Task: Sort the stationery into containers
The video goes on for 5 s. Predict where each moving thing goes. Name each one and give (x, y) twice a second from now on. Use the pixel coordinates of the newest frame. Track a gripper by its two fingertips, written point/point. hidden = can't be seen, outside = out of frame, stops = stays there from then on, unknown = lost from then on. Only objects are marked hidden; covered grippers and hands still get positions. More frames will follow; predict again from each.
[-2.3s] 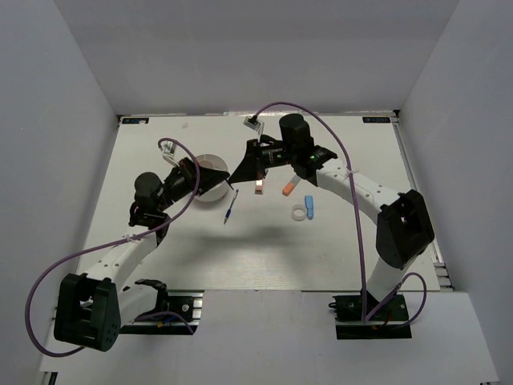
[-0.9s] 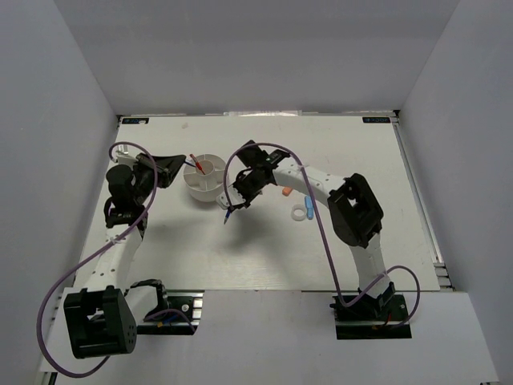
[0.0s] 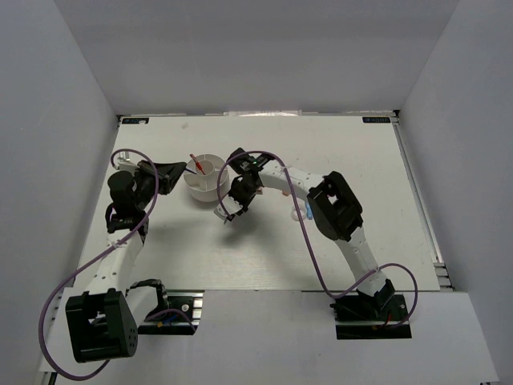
blue pen: (231, 207) hidden hidden (265, 229) (268, 232) stops
robot's right gripper: (236, 206)/(231, 202) (236, 203)/(232, 201) (242, 204)/(241, 204) (268, 230)/(264, 227) (269, 236)/(266, 233) (269, 235)/(263, 229) (271, 231)/(266, 225) (279, 221)/(275, 217) (280, 219)/(274, 215) (279, 220)/(274, 217) (275, 227)/(270, 224)

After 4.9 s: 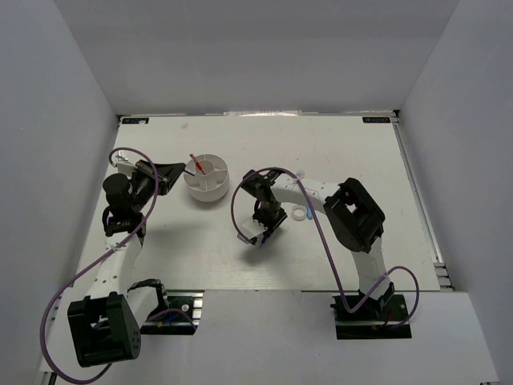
blue pen: (268, 232) hidden hidden (248, 215) (233, 196) (228, 198) (224, 199) stops
clear pen cap with dark clip: (189, 173) (189, 173) (191, 169) (194, 170) (200, 181) (199, 178) (199, 176) (199, 178) stops
robot's left gripper: (183, 165)/(183, 164) (183, 165)/(183, 164) (184, 161)/(184, 160) (195, 161)/(196, 161) (197, 167)/(197, 168) stops
robot's right gripper: (276, 228)/(270, 224) (272, 226)/(272, 226) (260, 229)/(260, 229) (262, 224)/(262, 224) (237, 204)/(237, 204) (231, 206)/(231, 206) stops

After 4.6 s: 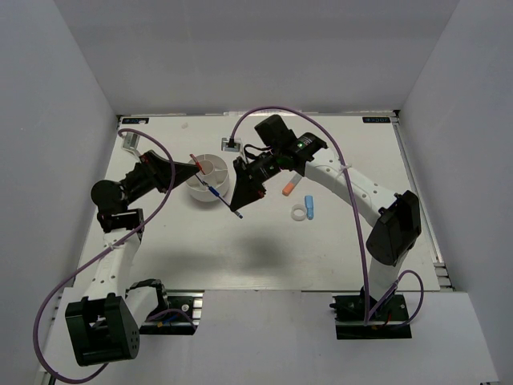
blue pen: (223, 200) (223, 198) (221, 196) (216, 192) (216, 192) (216, 192) (221, 196) (224, 199) (224, 200) (224, 199) (223, 196)
robot's left gripper: (198, 166)/(198, 167) (198, 167)/(199, 167) (199, 168)/(199, 168) (197, 164)/(198, 164) (198, 165)/(198, 165) (200, 165)/(200, 165) (205, 171)/(205, 171) (210, 177)/(210, 176) (210, 176)/(210, 175) (209, 175)/(209, 174) (207, 172)/(207, 172)
robot's right gripper: (229, 208)/(229, 208) (229, 207)/(229, 207) (224, 201)/(224, 201) (220, 199)/(220, 199) (222, 198)/(222, 198) (221, 200)/(221, 200) (226, 201)/(226, 201) (226, 199)/(226, 203) (225, 201)/(225, 204) (222, 204)/(223, 206) (221, 202)/(221, 202)

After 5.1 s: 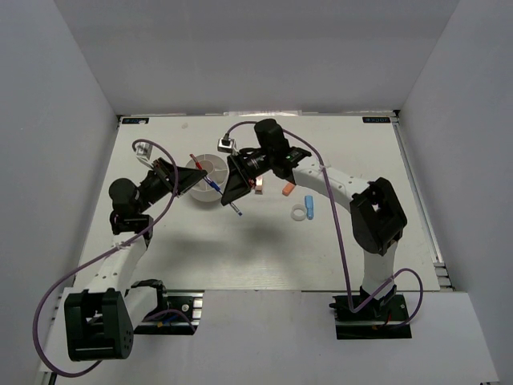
blue pen: (223, 196) (223, 195) (225, 195) (226, 193) (227, 191) (229, 190) (231, 186) (232, 185) (234, 186) stops
clear pen cap with dark clip: (207, 178) (207, 177) (209, 176) (211, 175) (212, 173) (214, 171) (217, 169) (218, 167) (221, 167) stops
robot's left gripper: (207, 172)/(207, 172) (207, 171)/(207, 171) (211, 171)/(211, 170) (213, 170)/(213, 170) (213, 168)/(213, 168) (216, 165)/(216, 165) (217, 163)/(218, 163) (219, 160)/(219, 160) (221, 159)/(221, 159) stops
robot's right gripper: (221, 201)/(221, 201) (220, 201)/(220, 201) (223, 201)/(223, 201) (225, 200)/(225, 200) (224, 197)/(224, 197) (226, 195)/(226, 195) (228, 191)/(228, 192) (229, 190)/(229, 190) (230, 191)/(230, 191) stops

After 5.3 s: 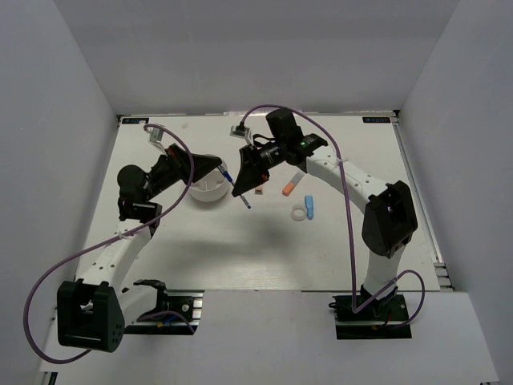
blue pen: (236, 187) (234, 186) (233, 194) (212, 165) (192, 142) (192, 149) hidden hidden hidden hidden hidden
clear pen cap with dark clip: (222, 168) (220, 168) (220, 175) (202, 149) (185, 128) (188, 137) hidden hidden hidden hidden hidden
robot's left gripper: (221, 160)/(222, 160) (220, 160)/(220, 160) (220, 167)/(220, 167) (218, 166)/(219, 166) (181, 120)/(183, 120) (187, 128)/(188, 128) (198, 147)/(199, 147) (200, 157)/(211, 160) (194, 146)/(207, 152) (195, 154)/(208, 159) (196, 156)/(208, 160)
robot's right gripper: (232, 193)/(232, 193) (231, 191)/(231, 191) (227, 185)/(227, 186) (249, 175)/(255, 173) (277, 162)/(288, 158) (282, 161)/(294, 158) (285, 163)/(297, 159) (295, 161)/(303, 157) (297, 174)/(310, 168) (296, 177)/(310, 174) (288, 178)/(305, 176)

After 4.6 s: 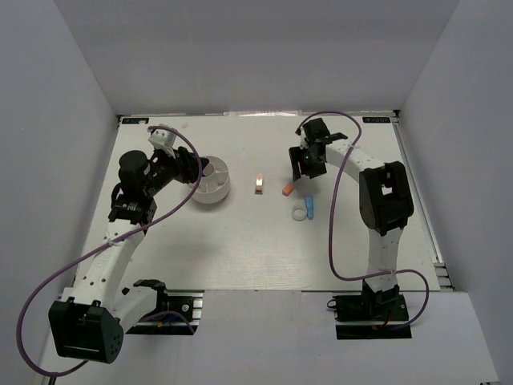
orange highlighter: (293, 183) (295, 184) (288, 182) (269, 172) (259, 185) (254, 197) hidden hidden hidden (197, 143) (170, 148)
robot's left gripper: (196, 154)/(208, 159) (196, 156)/(208, 160) (198, 162)/(210, 168) (219, 174)/(223, 192) (245, 196)/(240, 214) (262, 204)/(255, 220) (265, 210)/(262, 215) (267, 210)/(265, 216) (267, 181)/(268, 187) (185, 103)/(190, 102) (162, 136)/(166, 134)
robot's right gripper: (294, 179)/(309, 177) (289, 179)/(306, 178) (291, 180)/(296, 180) (263, 165)/(266, 166) (252, 181)/(254, 183) (245, 191)/(248, 193) (244, 196)/(246, 197) (244, 197)/(250, 202) (268, 168)/(276, 174) (289, 159)/(297, 162) (293, 160)/(302, 163)

